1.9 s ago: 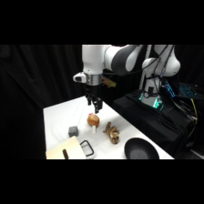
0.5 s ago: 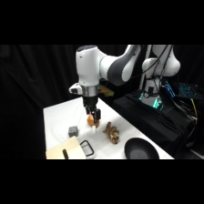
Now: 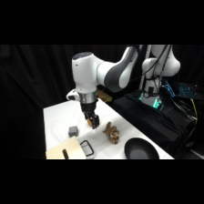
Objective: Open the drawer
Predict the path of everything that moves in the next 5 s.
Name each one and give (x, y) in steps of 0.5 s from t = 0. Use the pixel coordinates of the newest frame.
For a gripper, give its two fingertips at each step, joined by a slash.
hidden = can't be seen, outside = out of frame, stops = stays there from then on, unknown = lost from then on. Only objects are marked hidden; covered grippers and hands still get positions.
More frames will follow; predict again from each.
gripper: (87, 118)/(94, 128) (84, 123)/(91, 133) (84, 128)/(92, 139) (84, 131)/(92, 142) (83, 134)/(91, 145) (82, 135)/(90, 146) (82, 136)/(90, 147) (83, 137)/(90, 148) (81, 138)/(88, 149) stops

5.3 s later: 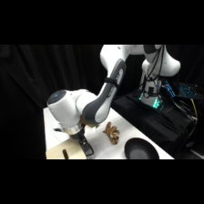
wooden drawer with red front and black handle: (76, 153) (76, 153) (76, 153) (77, 153) (78, 152) (79, 152) (80, 151) (81, 150) (83, 149) (85, 148) (87, 147)
gripper: (81, 138)/(87, 149) (81, 138)/(88, 149) (82, 138)/(89, 149) (83, 138)/(89, 149) (85, 138)/(91, 148) (86, 137)/(92, 148) (86, 136)/(92, 146) (88, 134)/(94, 144) (89, 132)/(95, 142) (91, 131)/(97, 140) (93, 130)/(99, 139)

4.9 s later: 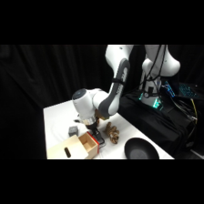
gripper: (93, 130)/(99, 139) (94, 130)/(100, 138) (94, 129)/(100, 138) (95, 129)/(101, 138) (95, 130)/(101, 139) (95, 131)/(102, 140) (95, 132)/(101, 141) (94, 131)/(100, 140) (94, 129)/(101, 138) (96, 127)/(102, 136) (97, 125)/(104, 133)

